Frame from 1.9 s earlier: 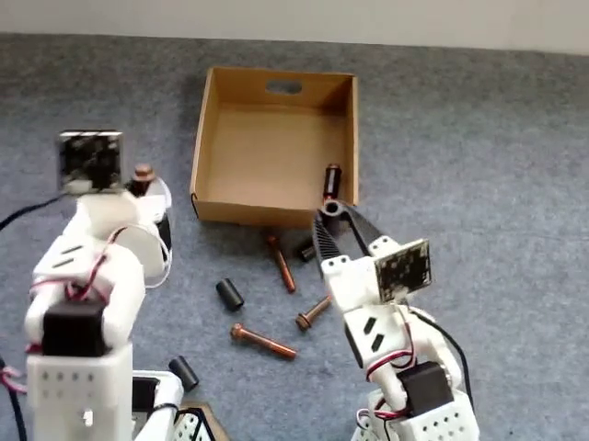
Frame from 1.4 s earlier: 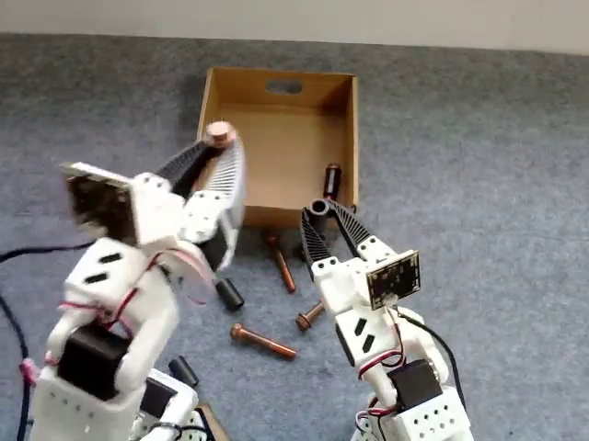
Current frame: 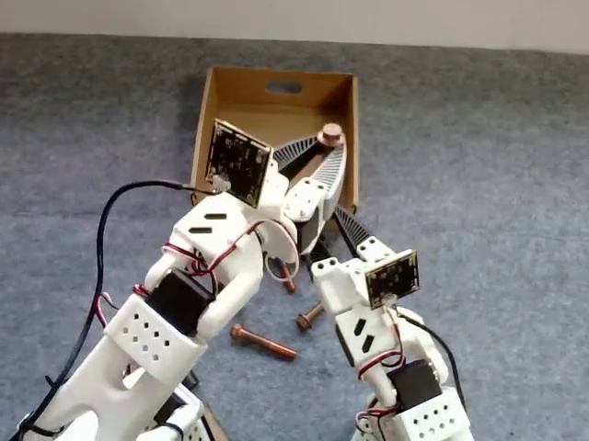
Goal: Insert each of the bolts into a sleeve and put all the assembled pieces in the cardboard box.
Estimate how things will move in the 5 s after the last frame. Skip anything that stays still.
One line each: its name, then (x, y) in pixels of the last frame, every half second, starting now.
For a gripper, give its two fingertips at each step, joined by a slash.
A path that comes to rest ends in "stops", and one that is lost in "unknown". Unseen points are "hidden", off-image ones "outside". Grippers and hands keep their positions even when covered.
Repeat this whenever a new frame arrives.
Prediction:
copper bolt: (321, 166) (323, 166) (324, 171) (324, 180) (325, 198) (324, 212) (324, 226) (329, 224) (330, 231) (334, 250) (339, 232)
black sleeve: hidden hidden hidden hidden (328, 213) (327, 215) (326, 218) (331, 216) (331, 224) (334, 242) (339, 224)
left gripper: (320, 139)/(341, 146) (323, 139)/(343, 146) (323, 144)/(343, 152) (320, 153)/(341, 162) (318, 175)/(339, 181) (314, 191)/(334, 199) (311, 208)/(329, 217) (271, 205)/(299, 214) (184, 227)/(208, 223) (175, 252)/(196, 254) (175, 252)/(196, 254)
right gripper: (306, 211)/(330, 203) (306, 211)/(330, 204) (306, 211)/(330, 204) (306, 211)/(330, 204) (316, 209)/(341, 202) (315, 210)/(340, 203) (314, 211)/(339, 204) (319, 212)/(345, 203) (318, 218)/(344, 210) (320, 236)/(347, 230) (326, 216)/(353, 210)

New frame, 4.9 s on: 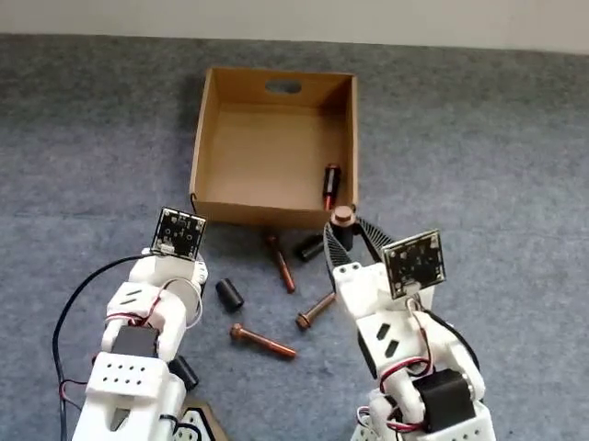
copper bolt: (342, 243) (328, 189) (313, 163) (311, 170) (308, 180) (308, 184) (315, 186) stops
black sleeve: (342, 234) (327, 181) (312, 155) (311, 162) (307, 173) (307, 178) (314, 182) stops
left gripper: (175, 252)/(196, 254) (176, 255)/(197, 257) (176, 255)/(197, 257) (176, 255)/(197, 257) (176, 255)/(197, 257) (176, 255)/(197, 257) (176, 255)/(197, 257) (176, 255)/(197, 257) (175, 255)/(197, 257) (174, 255)/(195, 256) (92, 264)/(112, 260)
right gripper: (329, 226)/(356, 220) (314, 177)/(339, 173) (302, 156)/(323, 152) (301, 163)/(321, 161) (298, 174)/(317, 172) (297, 180)/(317, 177) (304, 182)/(324, 180) (303, 178)/(326, 176) (303, 160)/(328, 157) (301, 158)/(328, 155) (301, 214)/(325, 206)

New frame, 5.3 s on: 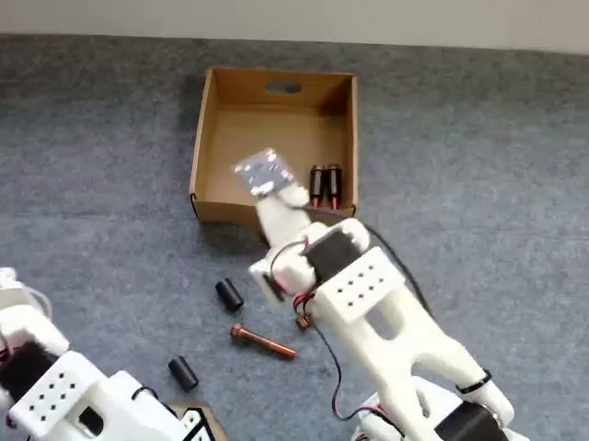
black sleeve: (183, 373) (183, 373) hidden hidden hidden (179, 367) (183, 364) (212, 338) (309, 265) (380, 289) (380, 309)
left gripper: (0, 305)/(13, 290) outside outside outside outside outside outside outside (39, 261)/(61, 250) (117, 264)/(139, 263) (131, 273)/(153, 272)
right gripper: (271, 267)/(291, 255) (221, 333)/(236, 317) (207, 359)/(219, 341) (193, 385)/(203, 366) (185, 387)/(197, 369) (176, 377)/(189, 362) (178, 373)/(191, 357) (207, 347)/(220, 332) (301, 273)/(320, 262) (370, 292)/(391, 289) (371, 309)/(391, 307)

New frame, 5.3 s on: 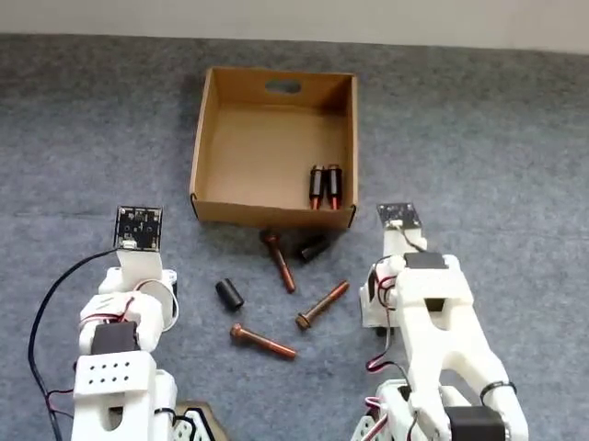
black sleeve: (380, 321) (381, 323) (381, 323) (381, 323) (381, 324) (377, 331) hidden hidden hidden (382, 291) (382, 291)
left gripper: (140, 277)/(162, 277) (140, 277)/(162, 277) (140, 277)/(162, 277) (140, 277)/(162, 277) (140, 277)/(162, 277) (140, 277)/(162, 277) (140, 277)/(162, 277) (161, 264)/(183, 266) (183, 251)/(204, 255) (204, 237)/(225, 243) (244, 241)/(266, 248)
right gripper: (371, 320)/(390, 318) (370, 318)/(393, 316) (369, 319)/(393, 315) (369, 325)/(393, 321) (369, 327)/(392, 322) (368, 331)/(387, 326) (376, 295)/(397, 290) (375, 295)/(395, 291) stops

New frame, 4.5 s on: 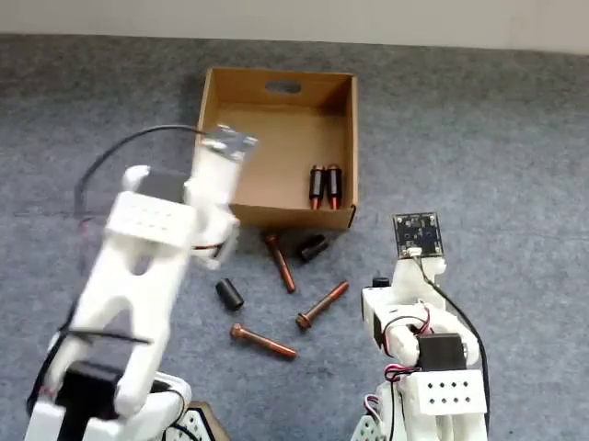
copper bolt: (280, 262) (280, 262) (280, 262) (280, 262) (278, 263) (230, 267) (160, 288) (132, 303) stops
left gripper: (204, 237)/(225, 243) (244, 241)/(266, 248) (257, 251)/(279, 251) (267, 256)/(287, 252) (268, 257)/(283, 253) (224, 254)/(236, 254) (154, 275)/(166, 275) (124, 289)/(139, 287) (123, 289)/(140, 286) (125, 288)/(141, 287) (124, 284)/(136, 283)

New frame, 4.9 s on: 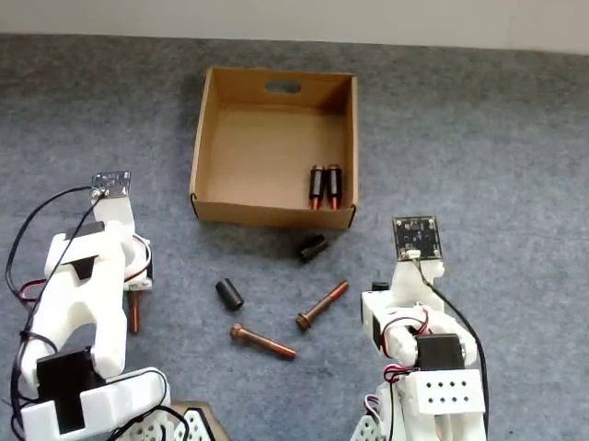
black sleeve: (381, 296) (376, 287) (335, 225) (332, 205) (338, 212) (338, 212) (338, 212) (335, 214) (330, 215) (332, 216) (334, 212)
copper bolt: (133, 303) (125, 282) (144, 210) (229, 152) (310, 173) (321, 175) (332, 178) (330, 194) (326, 217) (329, 222) (333, 220)
left gripper: (127, 288)/(139, 287) (118, 264)/(131, 263) (135, 189)/(157, 186) (228, 127)/(254, 127) (307, 146)/(331, 152) (319, 149)/(341, 156) (330, 152)/(352, 160) (325, 169)/(347, 177) (316, 196)/(338, 204) (295, 213)/(324, 221) (238, 239)/(270, 242)
right gripper: (371, 298)/(392, 296) (365, 288)/(387, 286) (321, 225)/(348, 219) (318, 204)/(345, 197) (324, 211)/(350, 202) (324, 211)/(350, 203) (324, 211)/(350, 203) (321, 213)/(347, 205) (317, 215)/(341, 208) (319, 214)/(345, 206) (321, 209)/(348, 201)

